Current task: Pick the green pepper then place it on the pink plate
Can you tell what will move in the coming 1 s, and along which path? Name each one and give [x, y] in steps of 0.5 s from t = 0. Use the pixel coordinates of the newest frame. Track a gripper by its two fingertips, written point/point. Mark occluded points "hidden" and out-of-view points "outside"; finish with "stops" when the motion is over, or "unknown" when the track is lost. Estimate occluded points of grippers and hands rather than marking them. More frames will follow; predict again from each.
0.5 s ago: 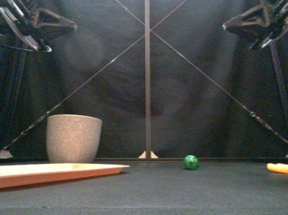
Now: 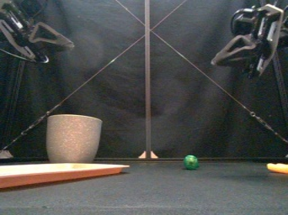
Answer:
left gripper: [73, 44]/[72, 48] [73, 52]/[72, 55] [72, 60]/[70, 63]
right gripper: [212, 62]/[214, 64] [188, 105]/[202, 128] [175, 143]/[198, 160]

